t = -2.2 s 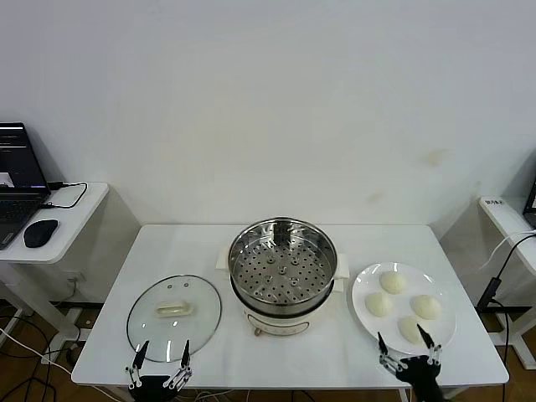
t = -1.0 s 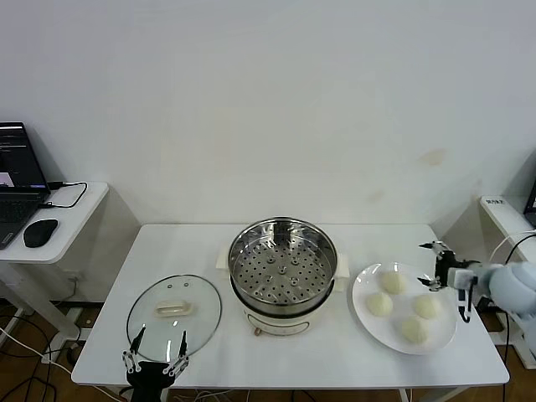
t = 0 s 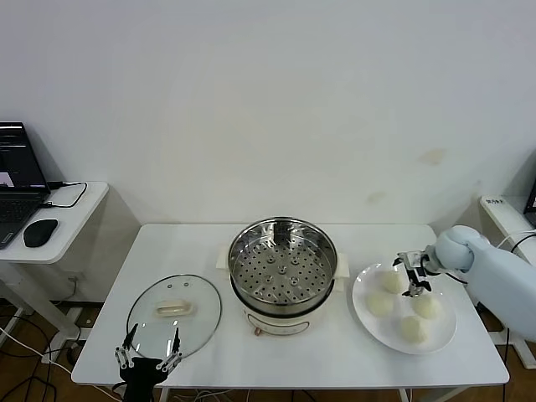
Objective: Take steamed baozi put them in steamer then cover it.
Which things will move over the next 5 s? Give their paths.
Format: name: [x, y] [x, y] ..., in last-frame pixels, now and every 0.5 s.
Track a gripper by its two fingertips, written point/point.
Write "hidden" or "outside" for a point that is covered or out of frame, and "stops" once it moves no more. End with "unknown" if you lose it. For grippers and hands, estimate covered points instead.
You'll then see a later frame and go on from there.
white baozi: [394, 282] [393, 282] [392, 281] [394, 253] [358, 218] [307, 218] [280, 238] [279, 245] stops
robot's left gripper: [139, 322]/[180, 327] [136, 321]/[177, 326] [135, 320]/[176, 324] [137, 317]/[178, 322] [134, 314]/[175, 319] [127, 310]/[169, 315] [122, 308]/[165, 312] stops
robot's right gripper: [398, 266]/[404, 293] [395, 267]/[400, 292] [397, 269]/[402, 289] [398, 232]/[403, 253] [340, 193]/[348, 216] [288, 216]/[304, 235] [273, 231]/[293, 244] [271, 236]/[294, 247] [287, 215]/[310, 237] [355, 230]/[368, 262] [393, 269]/[403, 301]

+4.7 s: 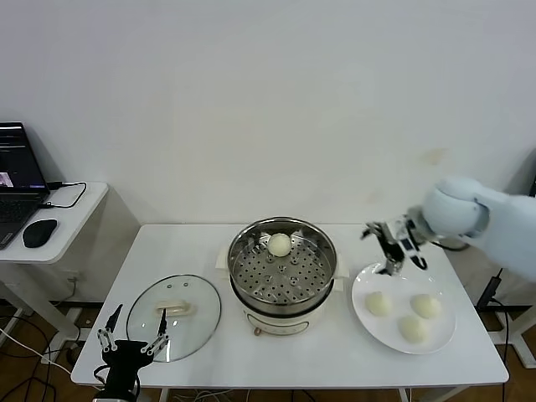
white baozi: [379, 304] [379, 304] [379, 304] [379, 304] [378, 301] [381, 282] [344, 245] [294, 240] [260, 259] [249, 265] [250, 265]
robot's left gripper: [123, 303]/[167, 308] [120, 306]/[163, 310] [118, 306]/[161, 311] [116, 307]/[159, 312] [115, 307]/[159, 311] [119, 304]/[163, 309] [120, 301]/[163, 305] stops
robot's right gripper: [378, 248]/[389, 280] [396, 279]/[406, 311] [392, 289]/[401, 319] [382, 289]/[389, 317] [380, 292]/[385, 313] [392, 263]/[396, 285] [349, 218]/[352, 243] [288, 235]/[290, 259] [260, 251]/[261, 275] [258, 244]/[259, 274] [325, 230]/[332, 262]

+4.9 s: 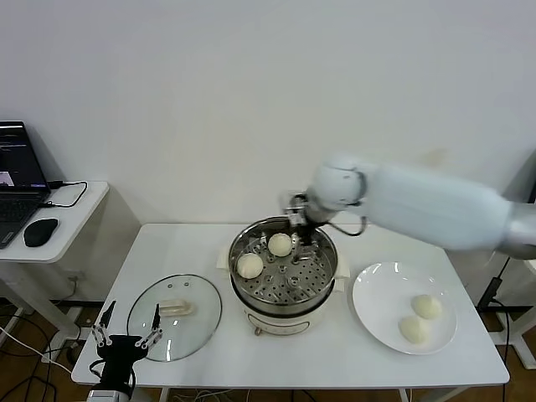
white baozi: [414, 329] [414, 329] [414, 329] [414, 329] [414, 329] [414, 328] [410, 293] [372, 243] [313, 237] [288, 258] [284, 272]
robot's left gripper: [116, 299]/[160, 303] [117, 303]/[161, 307] [117, 306]/[160, 310] [116, 307]/[159, 311] [115, 307]/[158, 311] [114, 307]/[158, 311] [114, 304]/[158, 307] [115, 302]/[159, 306] [105, 301]/[150, 305] [103, 302]/[148, 304] [100, 303]/[146, 304]
robot's right gripper: [307, 229]/[313, 260] [388, 256]/[398, 289] [424, 298]/[436, 332] [420, 310]/[431, 343] [414, 312]/[424, 343] [414, 318]/[421, 341] [414, 286]/[419, 309] [372, 214]/[377, 237] [296, 229]/[309, 251] [274, 263]/[295, 278] [271, 279]/[296, 290]

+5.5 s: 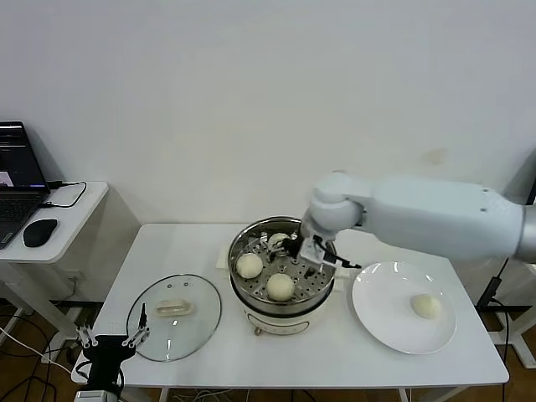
white baozi: [427, 307] [427, 307] [427, 307] [427, 307] [427, 307] [427, 307] [427, 306] [399, 270] [371, 234] [327, 231] [304, 251]
robot's left gripper: [100, 300]/[146, 302] [104, 296]/[149, 300] [109, 298]/[153, 302] [107, 300]/[152, 304] [104, 301]/[148, 306] [103, 301]/[148, 305] [104, 301]/[149, 305] [105, 297]/[150, 301] [113, 292]/[157, 298] stops
robot's right gripper: [278, 257]/[309, 274] [350, 233]/[367, 263] [419, 269]/[428, 301] [443, 288]/[449, 319] [440, 293]/[446, 324] [433, 294]/[437, 322] [432, 296]/[435, 316] [433, 278]/[436, 297] [393, 220]/[395, 242] [324, 215]/[325, 237] [314, 246]/[314, 267]

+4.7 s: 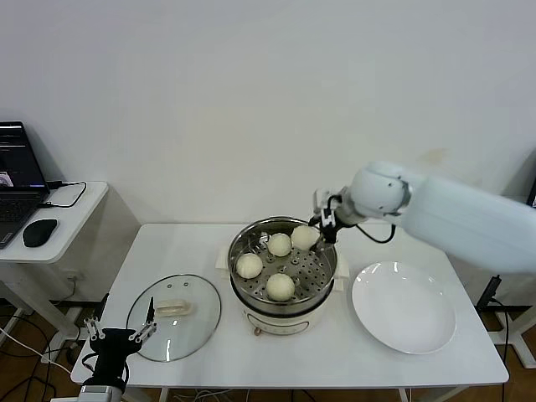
white baozi: [305, 238] [304, 260] stops
glass lid with cream handle: [174, 318] [174, 318] [174, 318] [174, 318] [174, 318] [174, 318] [174, 318] [174, 318] [174, 318] [170, 316] [164, 312]
robot's left gripper: [109, 291]/[154, 296] [111, 292]/[155, 296] [112, 291]/[156, 296] [114, 291]/[157, 295] [119, 292]/[162, 296] [115, 298]/[154, 308] [149, 308]/[167, 328] [166, 301]/[173, 321] [168, 287]/[172, 307] [173, 278]/[177, 298] [173, 285]/[175, 293]
robot's right gripper: [314, 229]/[314, 250] [314, 250]/[314, 271] [314, 231]/[312, 262] [328, 210]/[317, 241] [351, 197]/[324, 221] [417, 244]/[380, 253] [481, 284]/[437, 283] [507, 305]/[459, 300] [511, 315]/[463, 308] [509, 318]/[461, 312] [502, 317]/[455, 311]

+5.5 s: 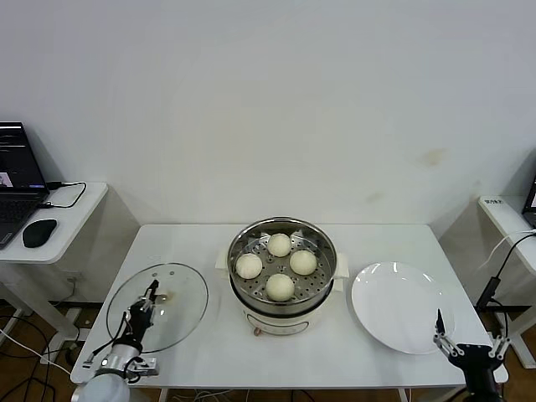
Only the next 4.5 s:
glass lid with cream handle: [157, 308] [137, 279] [173, 257] [219, 247] [260, 251] [280, 257] [282, 261] stops
robot's left gripper: [161, 280]/[162, 281] [136, 249]/[138, 250] [166, 224]/[167, 226] [215, 215]/[216, 217] [265, 214]/[265, 216] [286, 224]/[286, 226] [287, 228]/[287, 230] [289, 230]/[289, 232] [285, 226]/[286, 239] [267, 230]/[278, 255]
robot's right gripper: [493, 315]/[447, 310] [479, 312]/[434, 310] [465, 313]/[422, 312] [463, 315]/[420, 314] [464, 316]/[421, 316] [461, 317]/[418, 317] [458, 318]/[415, 318] [456, 318]/[414, 318] [453, 318]/[411, 319] [450, 321]/[409, 322]

